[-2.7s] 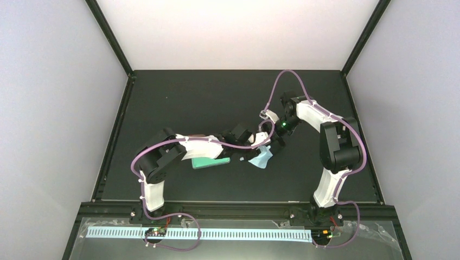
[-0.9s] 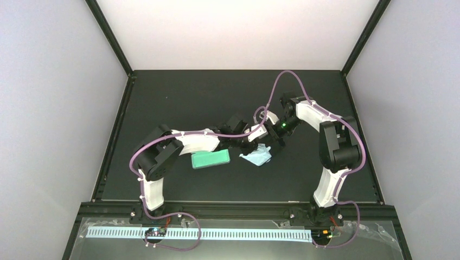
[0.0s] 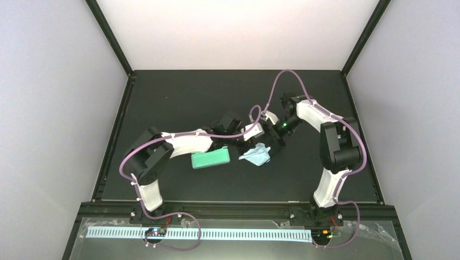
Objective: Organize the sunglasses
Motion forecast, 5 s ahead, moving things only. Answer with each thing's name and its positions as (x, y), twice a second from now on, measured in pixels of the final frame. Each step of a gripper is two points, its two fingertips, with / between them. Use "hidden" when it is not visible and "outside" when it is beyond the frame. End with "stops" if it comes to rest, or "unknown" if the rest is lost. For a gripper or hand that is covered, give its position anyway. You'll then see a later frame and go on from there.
light blue cleaning cloth: (257, 154) (256, 149) (257, 149) (254, 164) (251, 168) (246, 168) (245, 176) stops
left gripper: (244, 152)/(252, 147) (243, 147)/(252, 143) (243, 146)/(248, 144) (239, 167)/(243, 165) (234, 171)/(239, 170) (229, 166)/(233, 164) (227, 178)/(232, 176) (227, 180)/(232, 179) (226, 178)/(231, 177) (226, 175)/(231, 174) (226, 173)/(231, 172)
right gripper: (267, 145)/(272, 147) (267, 139)/(271, 141) (267, 146)/(272, 147) (265, 166)/(269, 167) (261, 169)/(265, 170) (256, 166)/(261, 167) (255, 177)/(258, 178) stops

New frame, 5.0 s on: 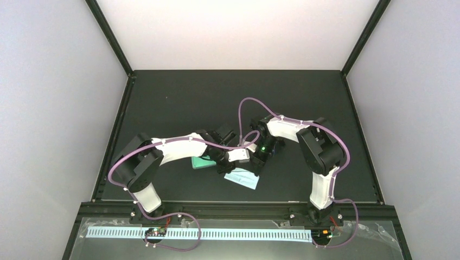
left gripper: (226, 173)/(231, 172) (226, 171)/(231, 170) (226, 169)/(231, 168) (225, 183)/(230, 182) (225, 187)/(231, 185) (225, 190)/(231, 188) (223, 192)/(229, 189) (221, 187)/(226, 185) (219, 180)/(224, 179) (216, 173)/(222, 171) (216, 172)/(221, 170)

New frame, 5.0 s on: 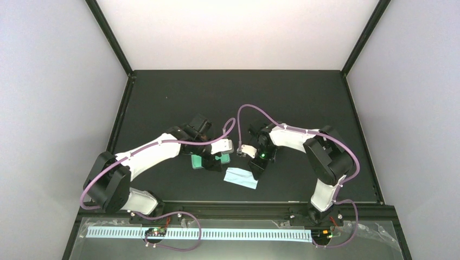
light blue cleaning cloth: (242, 178) (242, 177) (245, 176) (249, 176) (252, 176) (254, 175) (254, 175) (254, 176) (253, 174) (251, 167) (245, 159)
left gripper: (216, 172)/(221, 170) (218, 172)/(222, 171) (224, 172)/(229, 171) (232, 170)/(237, 169) (238, 168)/(242, 168) (239, 167)/(243, 167) (239, 168)/(244, 167) (240, 168)/(244, 168) (238, 166)/(242, 165) (235, 162)/(239, 161) (229, 156)/(233, 155)
right gripper: (254, 179)/(258, 180) (254, 178)/(258, 179) (257, 176)/(261, 177) (262, 176)/(266, 176) (265, 176)/(269, 177) (266, 176)/(270, 177) (267, 176)/(271, 177) (267, 177)/(271, 177) (265, 174)/(270, 175) (263, 168)/(267, 169) (257, 159)/(261, 160)

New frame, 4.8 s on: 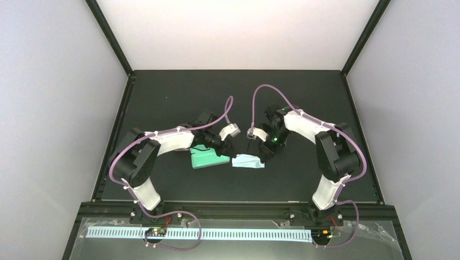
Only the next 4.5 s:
light blue cleaning cloth: (248, 162) (241, 155) (224, 156) (213, 159) stops
left gripper: (231, 157)/(236, 157) (224, 154)/(229, 154) (209, 158)/(213, 157) (198, 163)/(202, 161) (195, 165)/(200, 163) (194, 164)/(199, 162) (193, 162)/(198, 160) (193, 161)/(198, 159) (192, 158)/(197, 155) (194, 154)/(199, 152)
right gripper: (260, 162)/(264, 163) (252, 155)/(256, 156) (236, 155)/(240, 156) (224, 157)/(229, 157) (222, 159)/(226, 159) (222, 156)/(226, 156) (221, 154)/(226, 153) (221, 153)/(226, 152) (223, 155)/(227, 155) (224, 159)/(228, 159)

